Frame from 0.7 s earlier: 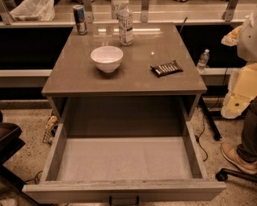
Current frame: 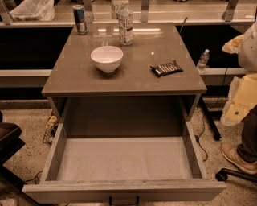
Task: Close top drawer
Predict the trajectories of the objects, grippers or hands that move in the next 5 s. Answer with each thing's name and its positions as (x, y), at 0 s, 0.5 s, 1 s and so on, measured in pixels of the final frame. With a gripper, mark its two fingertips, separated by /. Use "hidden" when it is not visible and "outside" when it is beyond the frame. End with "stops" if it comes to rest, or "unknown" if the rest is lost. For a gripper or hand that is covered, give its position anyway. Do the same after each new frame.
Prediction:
gray drawer with black handle: (124, 150) (124, 150) (124, 150) (124, 150) (124, 150) (124, 148) (124, 143) (124, 139) (124, 135) (124, 122) (124, 114)
robot gripper with yellow fingers: (223, 49)/(222, 122) (210, 102)/(208, 140) (205, 152)/(203, 167) (207, 191)/(207, 195) (201, 198)/(201, 202) (190, 197)/(191, 202) (185, 195)/(186, 202) (178, 185)/(179, 191) (171, 174)/(172, 179) (167, 162)/(168, 166) (162, 148)/(163, 152)

